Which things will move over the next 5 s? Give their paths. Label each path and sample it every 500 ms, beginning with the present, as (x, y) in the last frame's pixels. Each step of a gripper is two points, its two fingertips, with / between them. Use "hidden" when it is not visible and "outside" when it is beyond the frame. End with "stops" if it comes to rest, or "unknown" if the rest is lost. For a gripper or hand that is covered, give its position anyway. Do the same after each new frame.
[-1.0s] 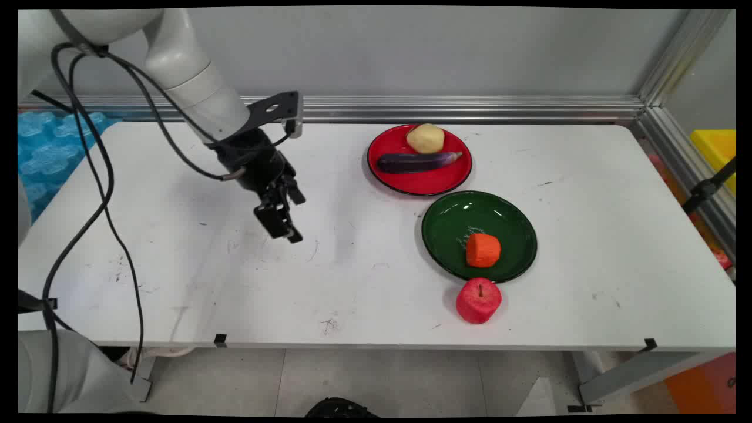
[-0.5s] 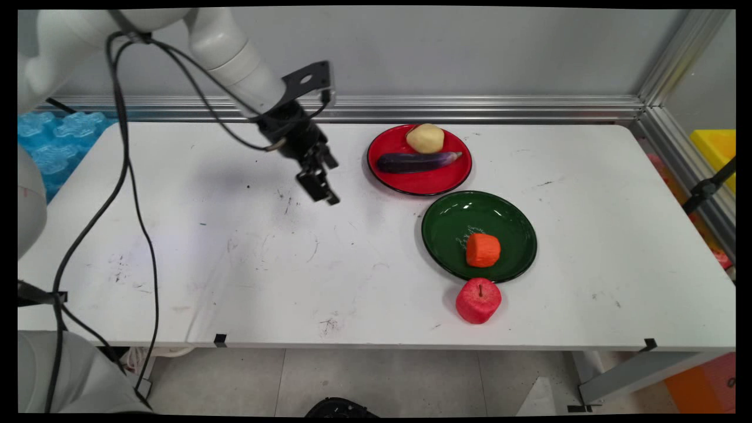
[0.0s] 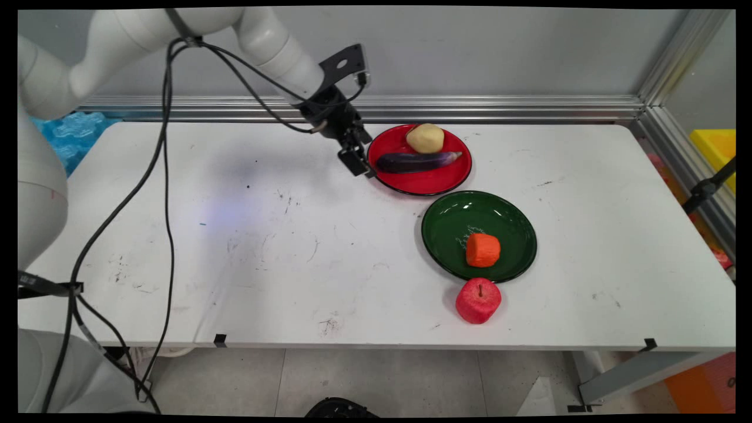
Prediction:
purple eggplant: (417, 162) (417, 162) (417, 162) (418, 162) (419, 162) (422, 158) (428, 160) (441, 171) (464, 190) (474, 202) (476, 208)
black robot gripper: (370, 175)/(369, 141) (382, 174)/(380, 142) (393, 173)/(391, 144) (401, 172)/(400, 147) (403, 171)/(404, 153) (404, 166)/(404, 151) (408, 168)/(408, 152) (422, 180)/(422, 164) (444, 199)/(444, 183) (454, 211)/(455, 194) (457, 219)/(457, 201)

